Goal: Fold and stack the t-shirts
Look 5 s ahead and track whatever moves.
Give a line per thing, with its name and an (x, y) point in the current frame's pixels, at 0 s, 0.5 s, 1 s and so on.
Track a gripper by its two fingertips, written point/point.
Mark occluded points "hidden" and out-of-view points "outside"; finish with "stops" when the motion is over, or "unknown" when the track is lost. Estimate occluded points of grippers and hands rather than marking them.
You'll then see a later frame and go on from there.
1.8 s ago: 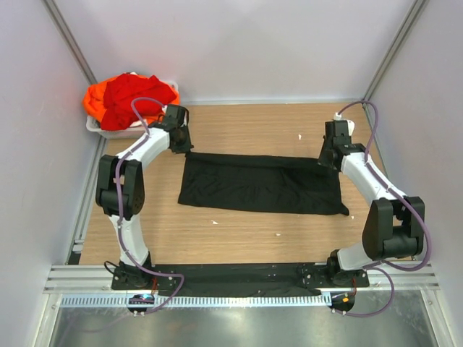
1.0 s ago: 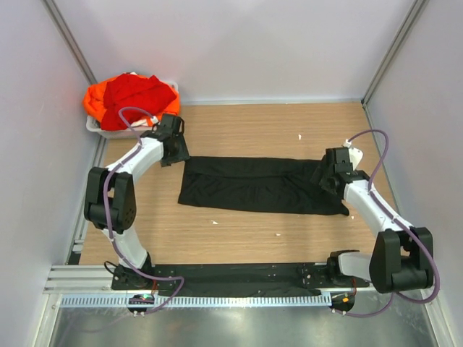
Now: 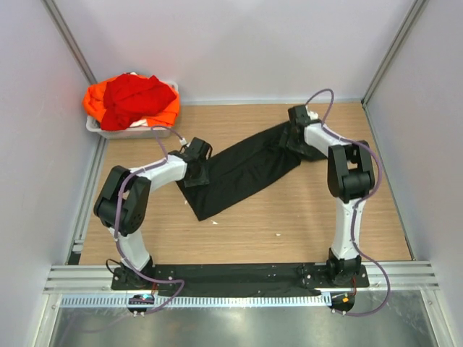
black t-shirt: (248, 165) (242, 173) (256, 183) (254, 188) (249, 192) (249, 192) (249, 192) (249, 192) (249, 192) (249, 192) (250, 185)
robot's left gripper: (196, 186)/(206, 185) (226, 222)/(236, 222) (253, 237)/(264, 238) (240, 246)/(256, 248) (243, 223)/(269, 227) (193, 233)/(219, 234) (191, 244)/(216, 243) (199, 247)/(222, 245) (204, 255)/(220, 252) (218, 256)/(218, 256) (226, 235)/(226, 235)
robot's right gripper: (285, 149)/(303, 154) (247, 130)/(265, 132) (244, 130)/(263, 131) (250, 125)/(270, 126) (260, 93)/(284, 95) (267, 212)/(291, 215) (265, 253)/(278, 254) (272, 256)/(282, 258) (272, 260)/(275, 261) (276, 260)/(276, 261) (276, 241)/(277, 242)

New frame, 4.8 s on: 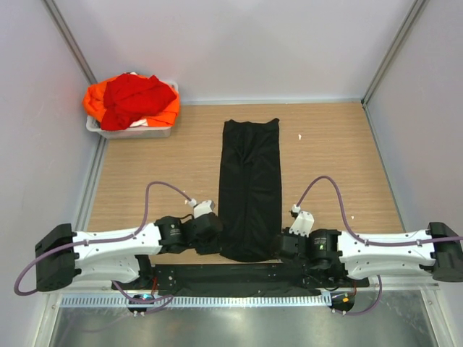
black t-shirt: (250, 191) (250, 174) (251, 168) stops
robot's left gripper: (222, 249)/(222, 249) (223, 209)/(223, 209) (225, 182)/(225, 182) (224, 173)/(224, 173) (223, 164)/(228, 163) (212, 147)/(227, 142) (206, 186)/(215, 184) (182, 194)/(193, 193) (167, 200)/(181, 199) stops
robot's right gripper: (278, 254)/(279, 254) (281, 211)/(281, 211) (283, 184)/(284, 184) (280, 176)/(281, 176) (275, 164)/(287, 166) (279, 146)/(297, 150) (258, 183)/(272, 184) (253, 171)/(266, 171) (257, 134)/(270, 135) (241, 179)/(254, 177) (236, 178)/(249, 176)

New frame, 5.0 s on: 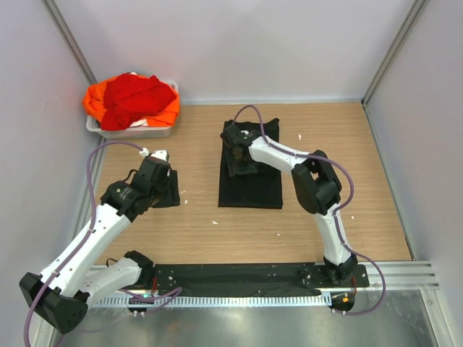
black t-shirt: (250, 166) (250, 166) (250, 166) (250, 166) (250, 166) (250, 166) (250, 166) (250, 166) (251, 167) (247, 183) (245, 179)
robot's left gripper: (164, 199)/(179, 198) (164, 199)/(178, 198) (166, 200)/(183, 198) (196, 200)/(208, 197) (204, 198)/(215, 195) (206, 200)/(216, 196) (209, 204)/(217, 200) (218, 205)/(223, 202) (222, 206)/(222, 206) (221, 224)/(221, 224) (219, 200)/(219, 200)
robot's right gripper: (236, 177)/(249, 176) (237, 159)/(249, 158) (260, 142)/(281, 142) (278, 206)/(290, 209) (275, 206)/(282, 210) (278, 204)/(284, 207) (279, 205)/(281, 206) (279, 206)/(280, 206) (280, 207)/(280, 207) (284, 218)/(284, 218) (280, 197)/(281, 197)

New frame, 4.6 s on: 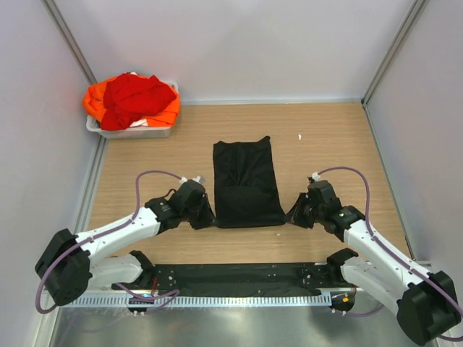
black t-shirt: (247, 185) (245, 177) (243, 169) (245, 159) (247, 153) (246, 153) (261, 147) (299, 133) (320, 124) stops
robot's left gripper: (218, 223)/(218, 223) (217, 190)/(217, 190) (211, 168)/(212, 168) (212, 137)/(217, 135) (202, 145)/(216, 138) (199, 167)/(211, 162) (188, 175)/(202, 170) (167, 188)/(184, 185) (167, 199)/(184, 197) (164, 197)/(182, 195) (160, 195)/(179, 193)
robot's right gripper: (284, 219)/(284, 219) (278, 185)/(278, 185) (277, 163)/(277, 163) (272, 130)/(274, 131) (269, 133)/(285, 142) (269, 142)/(278, 148) (262, 147)/(263, 148) (318, 131)/(318, 132) (342, 117)/(345, 118) (347, 111)/(365, 123) (306, 112)/(326, 120)

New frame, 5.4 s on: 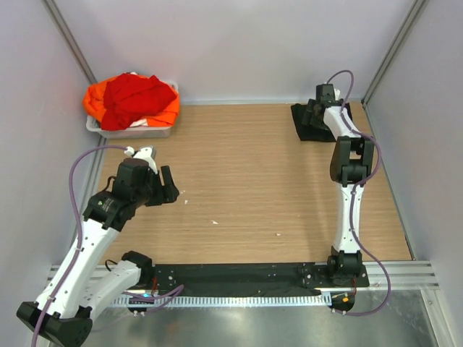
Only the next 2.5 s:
black t-shirt: (323, 121) (333, 118) (339, 116) stops
robot's left gripper: (159, 194)/(178, 191) (159, 194)/(177, 191) (158, 193)/(176, 191) (154, 192)/(173, 189) (150, 192)/(170, 188) (149, 191)/(169, 187)
robot's right gripper: (309, 126)/(329, 131) (320, 121)/(341, 126) (324, 118)/(345, 121) (291, 106)/(317, 111) (263, 207)/(286, 207) (267, 204)/(290, 209)

